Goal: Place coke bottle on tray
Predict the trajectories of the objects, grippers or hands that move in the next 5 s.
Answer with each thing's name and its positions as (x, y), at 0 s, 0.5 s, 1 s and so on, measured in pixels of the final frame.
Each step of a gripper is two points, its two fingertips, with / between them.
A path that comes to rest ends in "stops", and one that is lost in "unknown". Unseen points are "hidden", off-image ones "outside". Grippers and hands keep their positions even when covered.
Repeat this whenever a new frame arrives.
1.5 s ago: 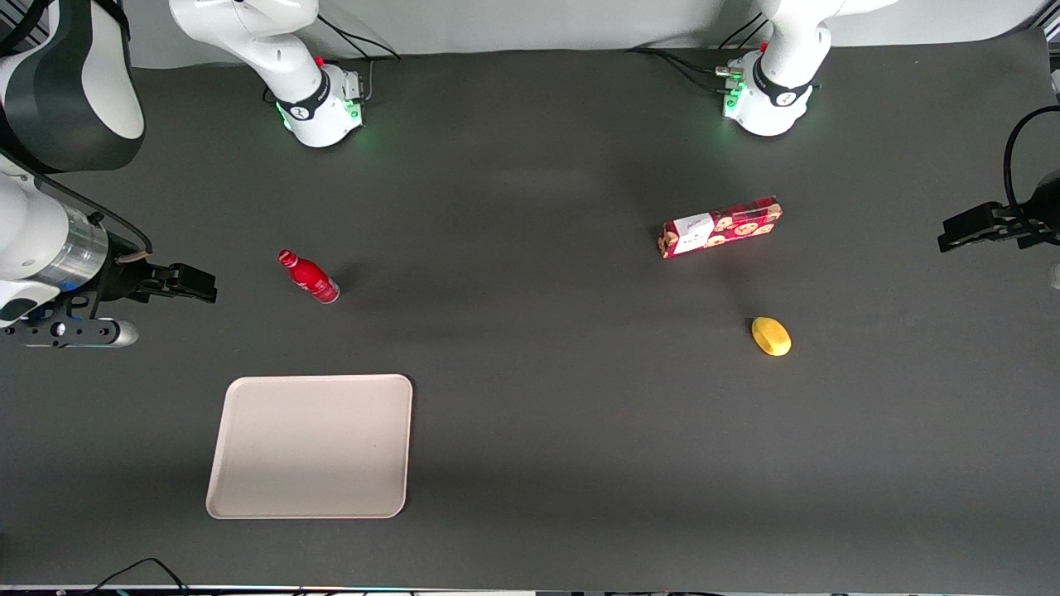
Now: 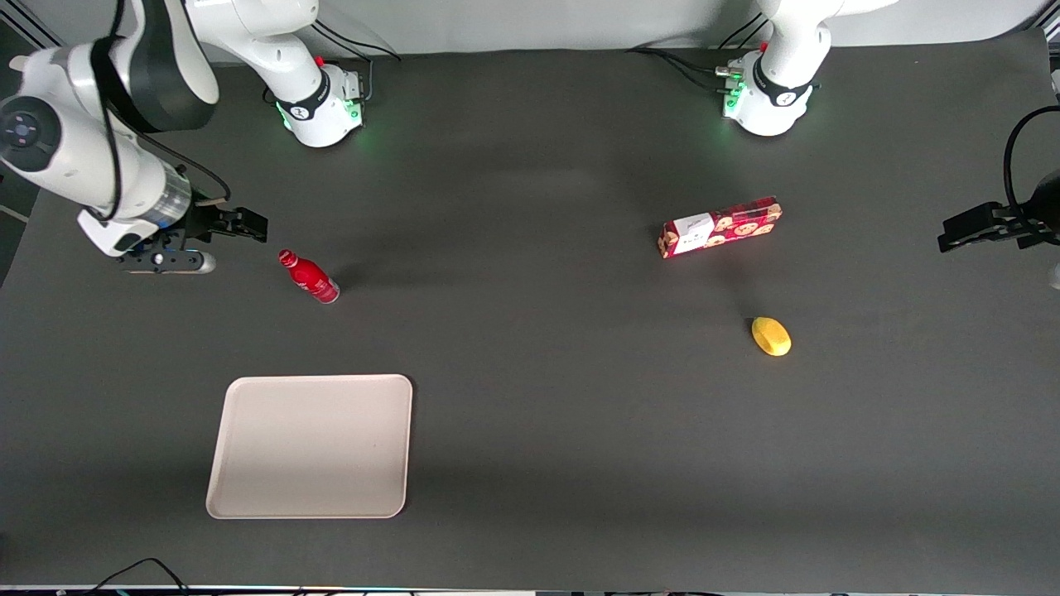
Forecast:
red coke bottle: (310, 278) (310, 278) (310, 278) (308, 277) (268, 261) (188, 274) (151, 356) (208, 411) (229, 416) stops
gripper: (212, 238)/(263, 238) (254, 259)/(300, 259) (272, 264)/(306, 264) (283, 264)/(298, 264) (240, 248)/(257, 248) (148, 246)/(170, 244) (99, 346)/(121, 342) (174, 415)/(193, 412) (192, 418)/(210, 415) (167, 421)/(217, 415) (99, 343)/(158, 338)

